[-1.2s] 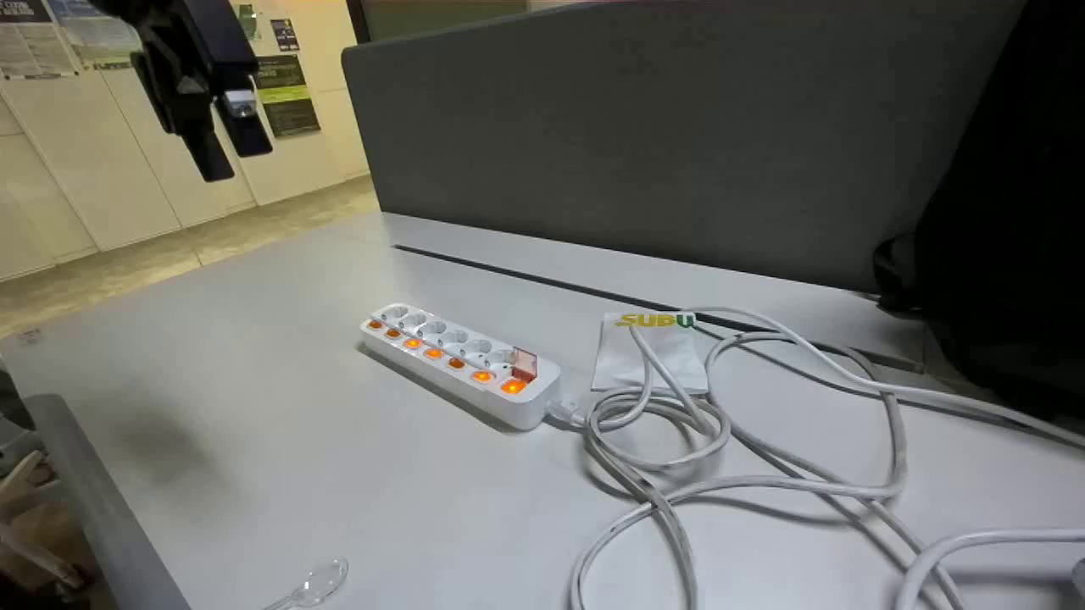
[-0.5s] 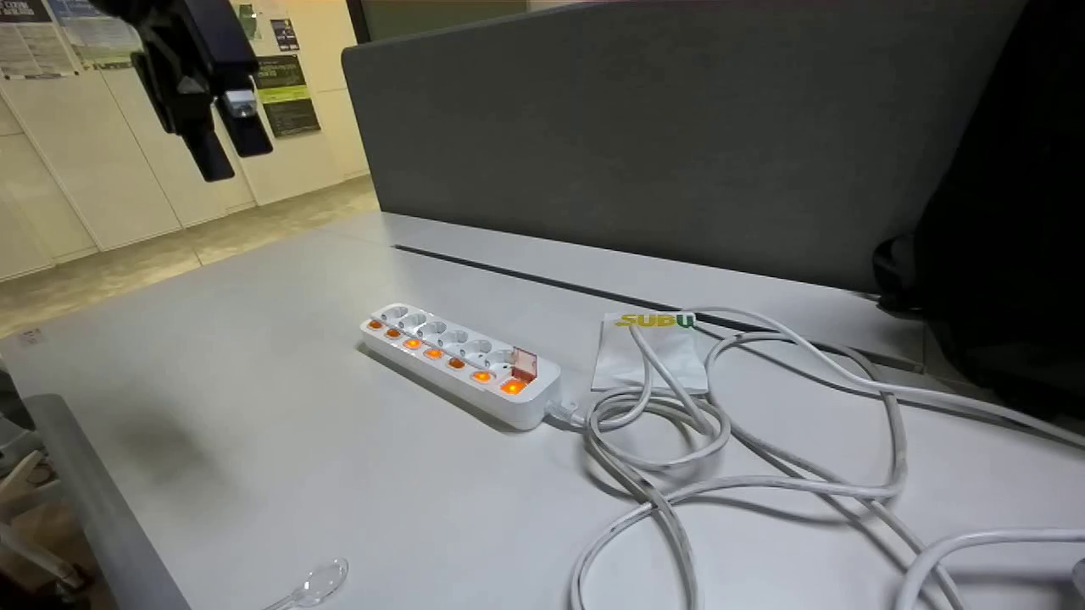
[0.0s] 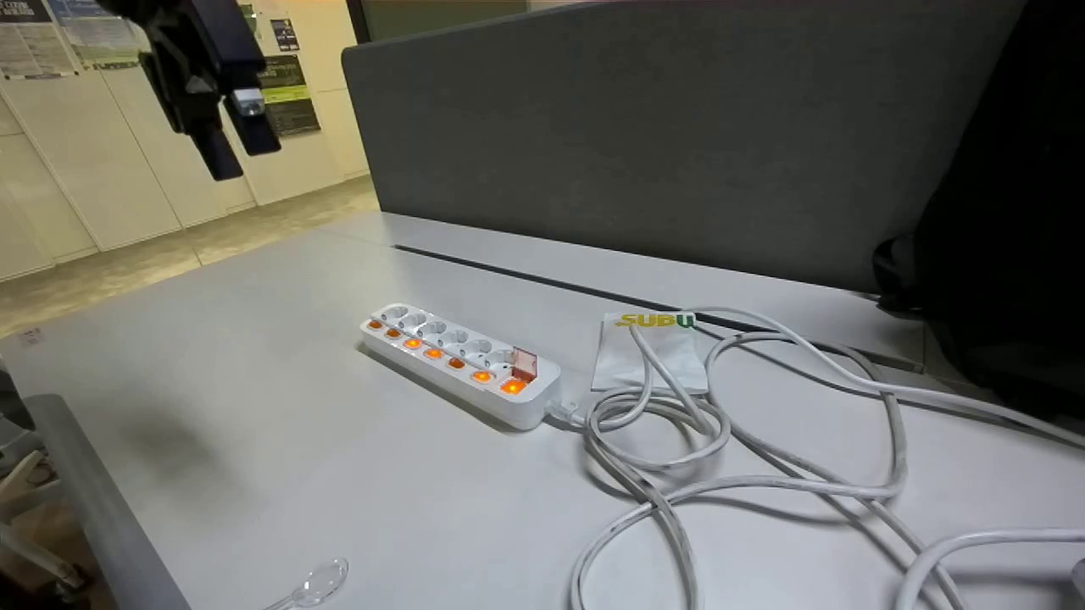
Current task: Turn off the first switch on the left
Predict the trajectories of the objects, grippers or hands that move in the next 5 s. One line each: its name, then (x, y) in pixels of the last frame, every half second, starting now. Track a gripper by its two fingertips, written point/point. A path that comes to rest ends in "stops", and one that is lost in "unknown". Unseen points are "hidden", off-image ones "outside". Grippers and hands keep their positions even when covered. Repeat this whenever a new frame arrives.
gripper: (270, 150)/(235, 173) (363, 188)/(331, 200) (390, 243)/(378, 244) (365, 275)/(365, 275) (367, 279)/(367, 279) (364, 296)/(363, 296) (367, 312)/(367, 312) stops

